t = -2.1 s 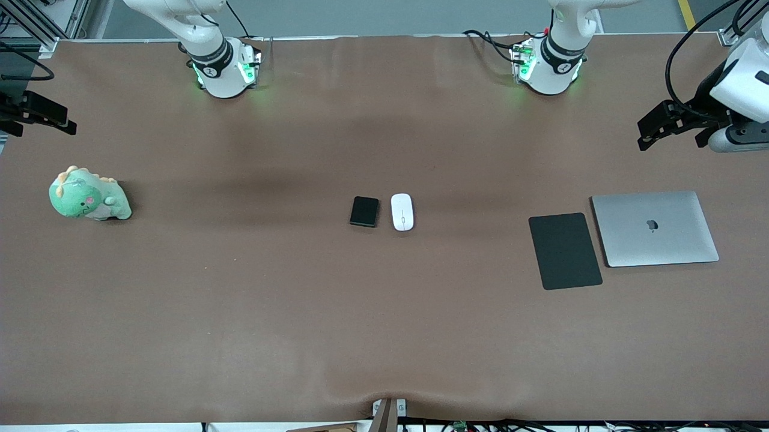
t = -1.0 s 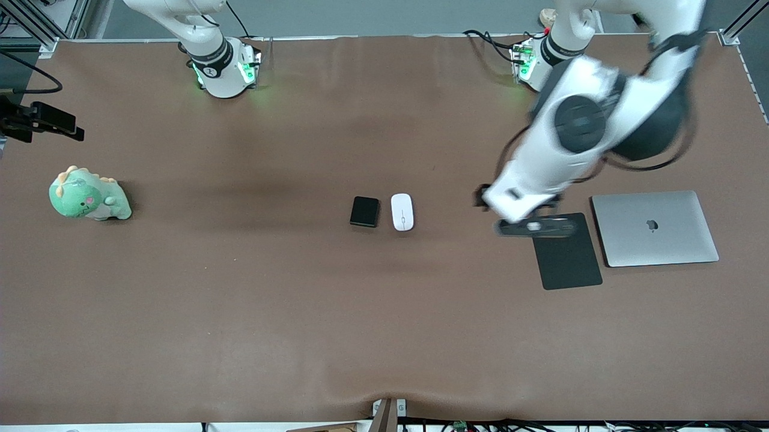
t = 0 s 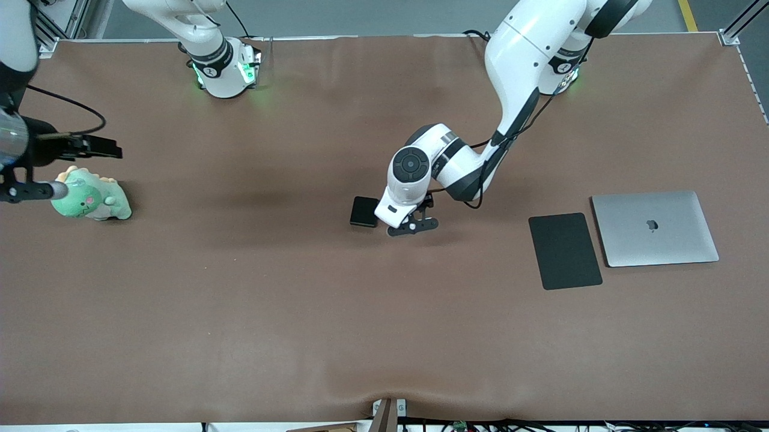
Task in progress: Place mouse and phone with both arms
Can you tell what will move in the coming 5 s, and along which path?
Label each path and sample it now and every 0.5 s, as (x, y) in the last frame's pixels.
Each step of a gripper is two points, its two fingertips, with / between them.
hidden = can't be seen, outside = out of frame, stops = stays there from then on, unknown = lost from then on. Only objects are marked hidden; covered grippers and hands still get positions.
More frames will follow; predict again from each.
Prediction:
small black phone: (364, 211) (364, 211) (364, 211) (364, 211) (364, 211) (364, 211) (364, 211) (362, 212) (357, 213) (352, 214) (320, 214)
robot's left gripper: (387, 215)/(418, 209) (391, 210)/(416, 206) (400, 218)/(419, 214) (479, 245)/(502, 241) (541, 256)/(562, 253) (548, 257)/(569, 254) (552, 254)/(572, 251) (552, 257)/(583, 252) (587, 268)/(626, 260) (639, 206)/(691, 198) (640, 164)/(694, 161)
robot's right gripper: (77, 156)/(120, 153) (136, 173)/(176, 173) (185, 184)/(223, 186) (242, 192)/(279, 195) (288, 202)/(323, 203) (320, 209)/(352, 212) (341, 211)/(372, 216) (347, 210)/(376, 216) (351, 206)/(379, 212) (350, 205)/(373, 211) (312, 210)/(337, 218)

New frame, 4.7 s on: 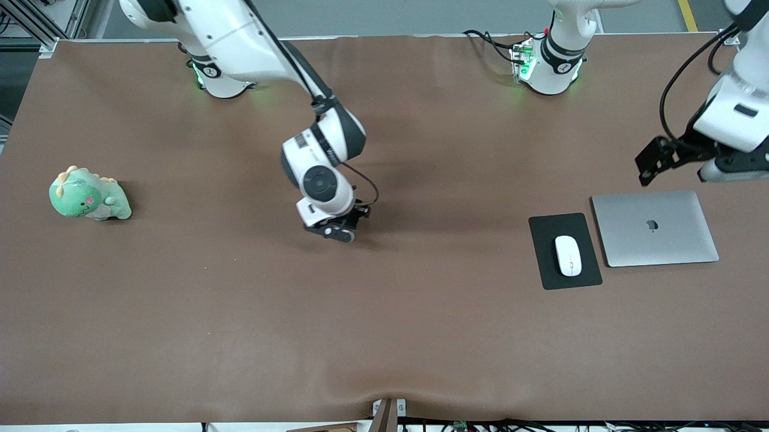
small black phone: (350, 215) (302, 213) (254, 211) (214, 210) (186, 209) stops
robot's left gripper: (644, 183)/(698, 179) (641, 161)/(695, 159) (646, 159)/(702, 155) (647, 154)/(702, 150) (650, 147)/(706, 143) (650, 144)/(707, 140) (649, 144)/(705, 140) (649, 143)/(705, 140) (646, 141)/(699, 139) (645, 135)/(697, 132) (656, 140)/(709, 135)
robot's right gripper: (336, 206)/(360, 212) (302, 210)/(327, 218) (247, 203)/(272, 208) (195, 204)/(220, 207) (173, 205)/(197, 205) (172, 205)/(195, 205) (163, 207)/(192, 207) (125, 216)/(159, 214) (70, 217)/(112, 213) (18, 177)/(66, 172) outside/(43, 126)

